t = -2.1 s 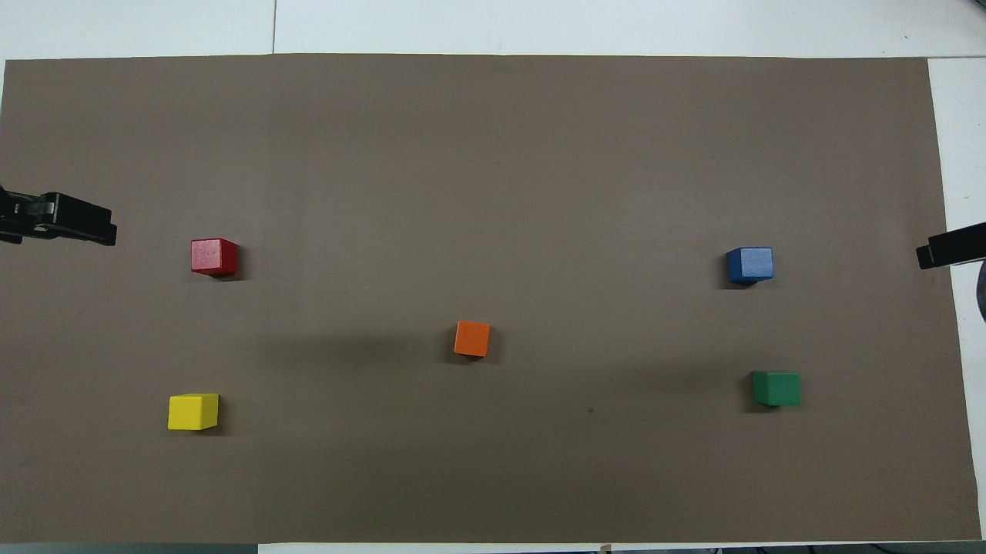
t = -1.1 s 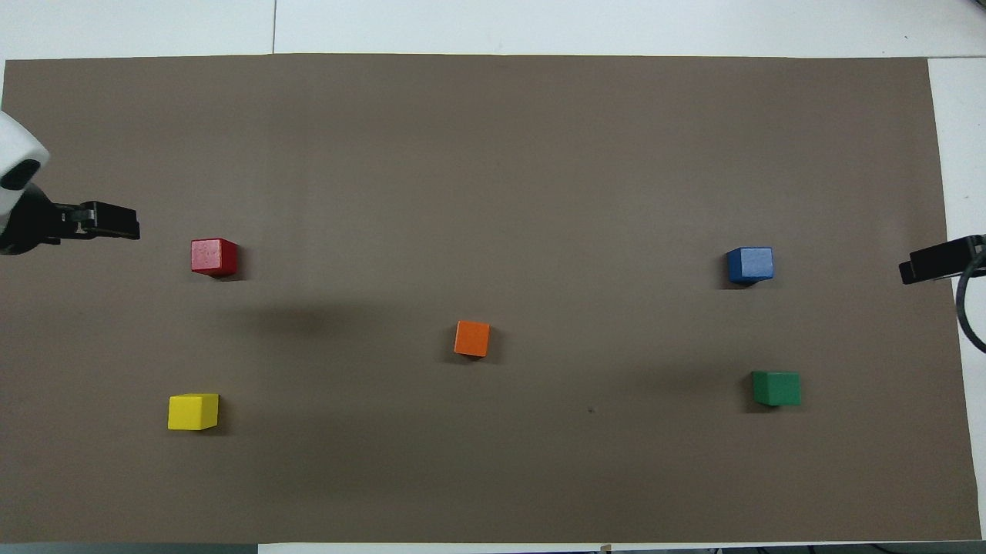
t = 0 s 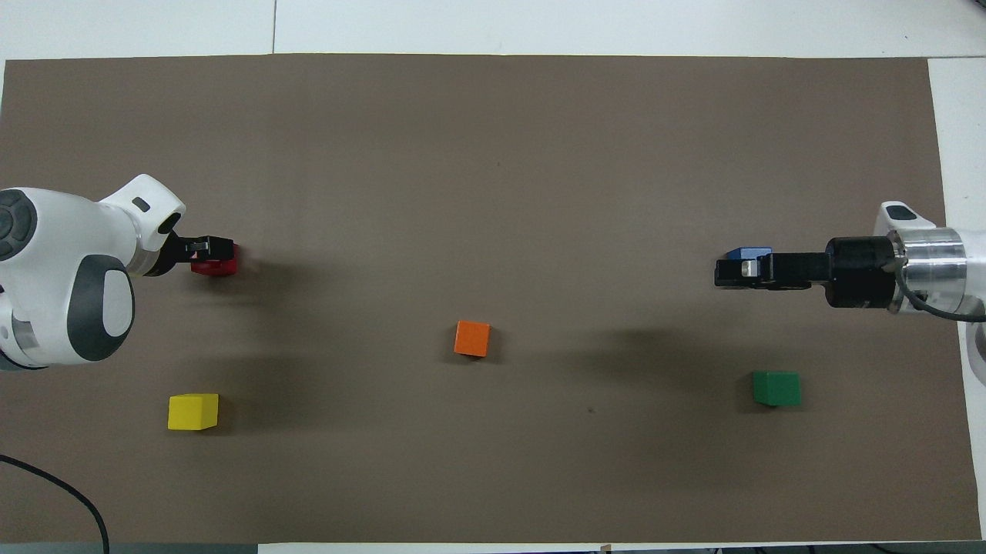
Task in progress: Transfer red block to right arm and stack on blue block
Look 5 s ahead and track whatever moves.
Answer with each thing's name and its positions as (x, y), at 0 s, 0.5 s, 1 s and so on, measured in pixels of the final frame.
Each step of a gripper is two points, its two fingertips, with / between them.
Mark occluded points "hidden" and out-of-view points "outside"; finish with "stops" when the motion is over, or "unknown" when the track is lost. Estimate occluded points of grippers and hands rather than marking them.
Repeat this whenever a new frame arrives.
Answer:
red block: (216, 257) (215, 257) (212, 259) (292, 303) (405, 319) (469, 350) (473, 357) (469, 360) (463, 358) (457, 355) (477, 313)
robot's left gripper: (225, 250)/(169, 255) (238, 257)/(198, 263) (230, 251)/(195, 263) (308, 278)/(280, 319) (418, 291)/(416, 345) (474, 325)/(480, 376) (477, 335)/(483, 386) (472, 335)/(478, 385) (467, 334)/(475, 384) (361, 269)/(362, 357) (210, 237)/(173, 304)
robot's right gripper: (712, 277)/(714, 271) (658, 307)/(692, 300) (599, 313)/(666, 298) (552, 325)/(625, 306) (512, 340)/(574, 314) (472, 342)/(531, 317) (456, 350)/(514, 325) (441, 355)/(482, 338) (440, 351)/(476, 337) (433, 346)/(468, 333) (449, 309)/(475, 287)

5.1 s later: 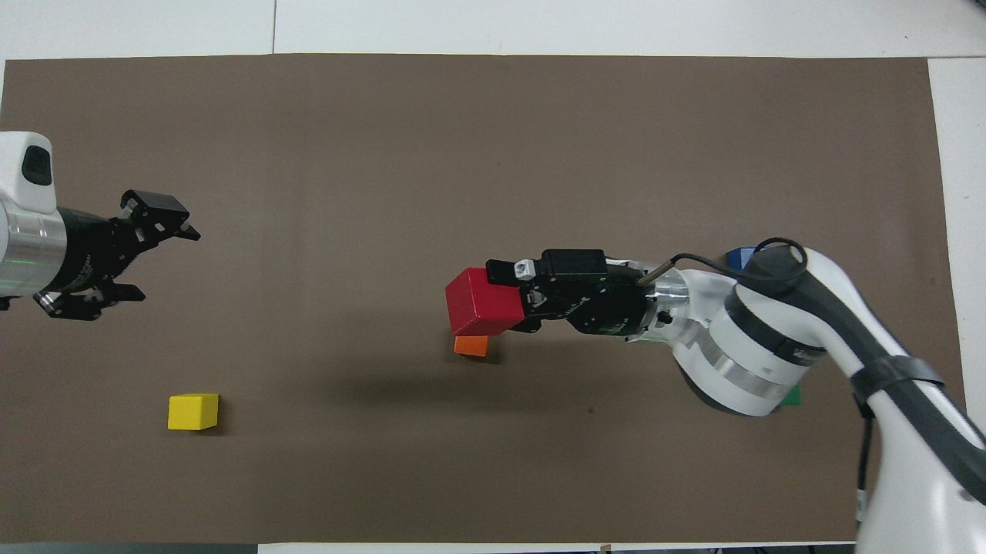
red block: (484, 302) (570, 315) (652, 323) (744, 300) (770, 275) (766, 264) stops
robot's left gripper: (191, 233)/(142, 290) (84, 214)/outside (100, 249)/(10, 260) (107, 253)/(18, 263) (125, 253)/(37, 261) (136, 249)/(52, 256) (129, 244)/(45, 247) (126, 240)/(41, 241) stops
robot's right gripper: (464, 299)/(488, 274) (556, 312)/(563, 284) (655, 313)/(633, 298) (775, 285)/(735, 281) (785, 262)/(745, 261) (783, 250)/(747, 251) (781, 243)/(745, 243) (784, 247)/(749, 246) (785, 249)/(745, 246) (800, 246)/(741, 244) (872, 228)/(799, 231)

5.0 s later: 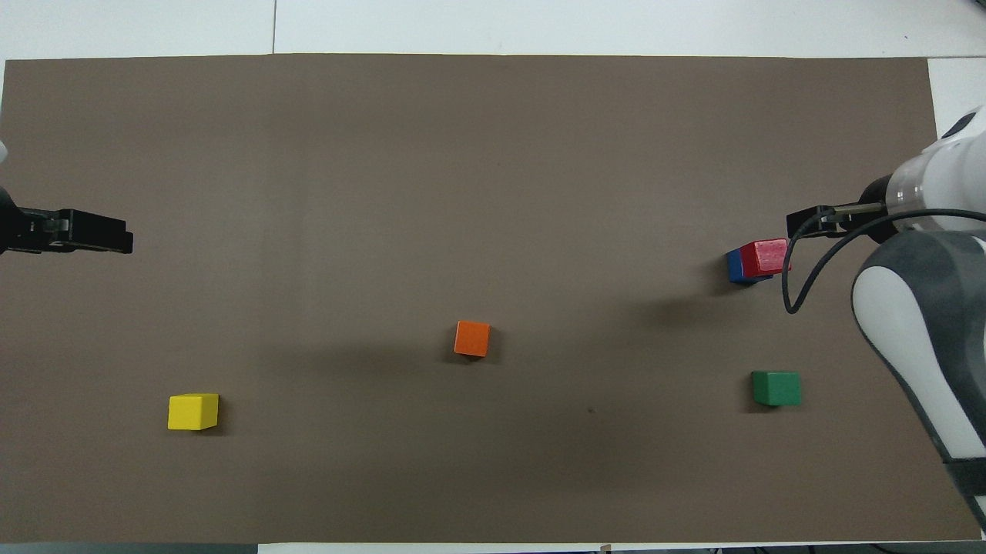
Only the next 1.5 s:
robot's right gripper: (869, 227)/(797, 230) (941, 259)/(858, 268) (982, 236)/(897, 242) outside/(921, 261)

